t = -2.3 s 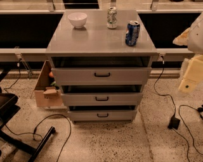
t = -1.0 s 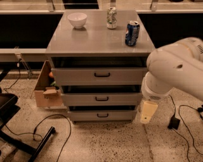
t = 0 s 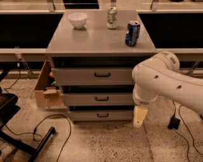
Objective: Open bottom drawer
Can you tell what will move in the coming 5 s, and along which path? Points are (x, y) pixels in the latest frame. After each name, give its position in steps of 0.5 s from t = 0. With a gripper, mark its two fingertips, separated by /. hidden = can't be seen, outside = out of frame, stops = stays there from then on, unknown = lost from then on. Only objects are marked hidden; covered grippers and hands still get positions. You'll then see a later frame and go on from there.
robot gripper with yellow fingers: (137, 126)/(135, 113) (131, 129)/(130, 117) (125, 131)/(125, 120) (123, 132)/(123, 121) (120, 133)/(121, 123) (118, 136)/(119, 126) (118, 137)/(118, 128) (119, 134)/(119, 125) (120, 131)/(120, 123) (121, 130)/(121, 123) (121, 130)/(122, 122)

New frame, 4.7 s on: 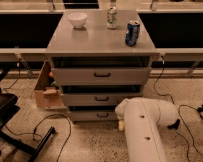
gray drawer with black handle: (102, 113) (102, 113) (102, 113) (102, 114) (102, 114) (102, 116) (102, 117) (102, 117) (102, 116) (102, 117) (103, 121)
robot gripper with yellow fingers: (121, 130)/(122, 122) (121, 130)/(122, 122) (120, 127)/(120, 119) (118, 124)/(119, 116) (119, 123)/(119, 115) (120, 126)/(121, 118) (121, 127)/(121, 119) (121, 130)/(121, 122) (121, 132)/(121, 123) (120, 134)/(120, 125) (119, 139)/(119, 131)

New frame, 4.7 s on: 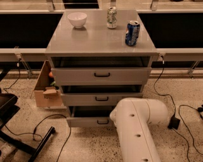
gray drawer with black handle: (102, 117) (103, 123) (103, 125) (103, 126) (103, 126) (103, 127) stops
robot gripper with yellow fingers: (119, 134)/(120, 125) (120, 142)/(119, 133) (121, 145)/(121, 137) (123, 146)/(123, 138) (124, 146)/(123, 139) (124, 147)/(123, 140) (124, 147)/(124, 140) (124, 147)/(124, 141) (124, 149)/(123, 142) (124, 152)/(123, 143) (126, 150)/(126, 139)

